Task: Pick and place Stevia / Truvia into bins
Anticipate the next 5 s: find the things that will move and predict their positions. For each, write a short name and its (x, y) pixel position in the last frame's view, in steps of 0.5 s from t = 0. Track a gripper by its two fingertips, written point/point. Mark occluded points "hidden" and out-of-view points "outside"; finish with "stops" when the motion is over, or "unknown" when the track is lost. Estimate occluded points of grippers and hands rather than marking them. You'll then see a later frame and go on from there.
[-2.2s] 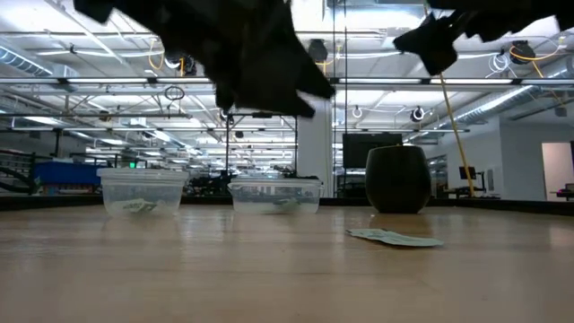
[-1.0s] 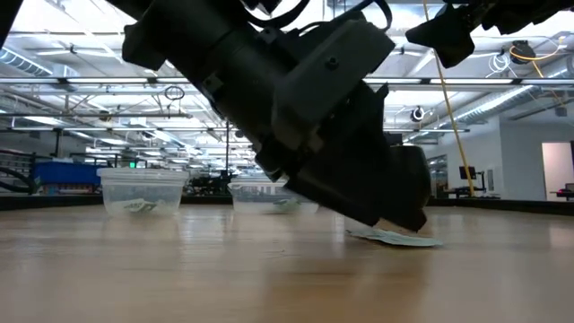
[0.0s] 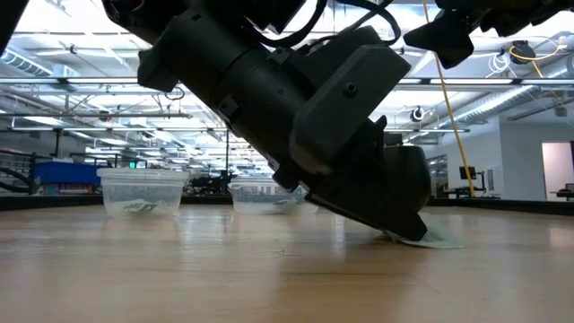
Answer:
pale green sweetener packet: (422, 233) (325, 212) (228, 191) (131, 170) (138, 193) (91, 192) (89, 205) stops
round clear plastic container: (143, 192) (143, 192) (143, 192) (143, 192) (143, 192) (80, 177) (70, 188) stops
robot's left gripper: (388, 236)/(398, 238) (348, 147)/(349, 147) (189, 123)/(189, 123) (135, 158)/(138, 162) (148, 156)/(158, 165) (46, 170)/(37, 168) (106, 169)/(112, 172) (112, 99)/(120, 76) outside outside outside
robot's right gripper: (440, 8)/(412, 38) (443, 19)/(415, 46) (449, 35)/(419, 62) (451, 28)/(420, 58) (445, 19)/(414, 48) (428, 48)/(401, 71) (433, 46)/(404, 71) (436, 47)/(405, 71) (438, 55)/(407, 79) (435, 59)/(406, 82) (434, 61)/(405, 83)

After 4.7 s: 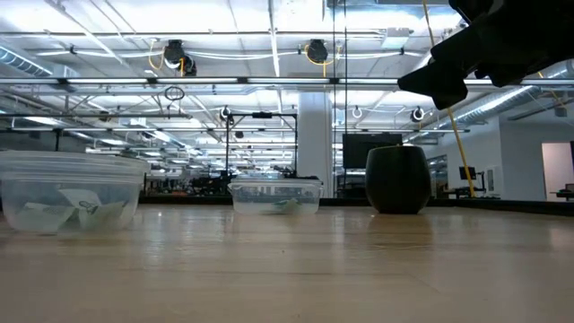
pale green sweetener packet: hidden hidden hidden hidden hidden hidden (166, 25) (234, 67) (272, 120) (281, 180) (285, 205)
robot's left gripper: outside outside outside outside outside outside (138, 12)/(138, 12) (272, 71)/(273, 70) (277, 114)/(278, 113) (280, 144)/(282, 143) (262, 153)/(274, 146)
robot's right gripper: (434, 60)/(405, 82) (434, 62)/(405, 84) (438, 70)/(409, 91) (444, 63)/(413, 87) (444, 63)/(413, 87) (452, 59)/(417, 84) (452, 59)/(417, 84) (453, 63)/(418, 87) (455, 63)/(419, 87) stops

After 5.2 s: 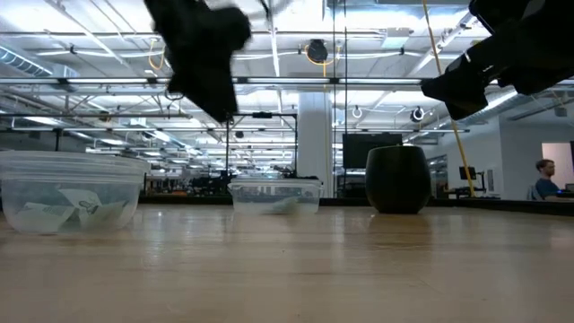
pale green sweetener packet: hidden hidden hidden hidden hidden hidden hidden (36, 82) (72, 142) (109, 203) (109, 203)
robot's left gripper: (229, 126)/(239, 118) (91, 76)/(98, 49) outside outside outside outside outside (71, 86)/(71, 84) (106, 131)/(110, 126) (156, 52)/(163, 32) outside
robot's right gripper: (465, 63)/(426, 89) (469, 56)/(429, 84) (469, 57)/(429, 84) (469, 57)/(429, 84) (469, 58)/(429, 84) (468, 58)/(429, 85) (468, 58)/(429, 85) (468, 58)/(429, 85) (469, 59)/(429, 85) outside/(443, 39) outside/(461, 2)

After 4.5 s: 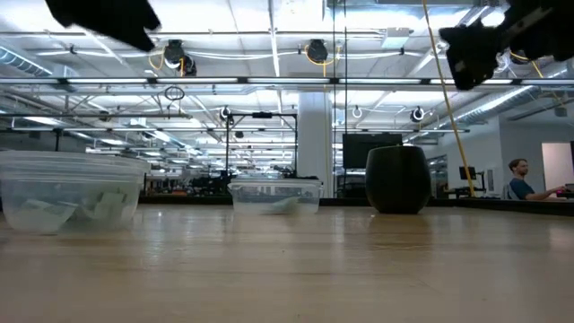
robot's left gripper: (156, 52)/(163, 32) outside outside outside (98, 17)/outside (100, 30)/(81, 15) stops
robot's right gripper: outside/(443, 39) outside/(461, 2) outside/(464, 8) outside/(463, 6) (494, 2)/(456, 31) (473, 63)/(447, 85) (473, 73)/(449, 99) stops

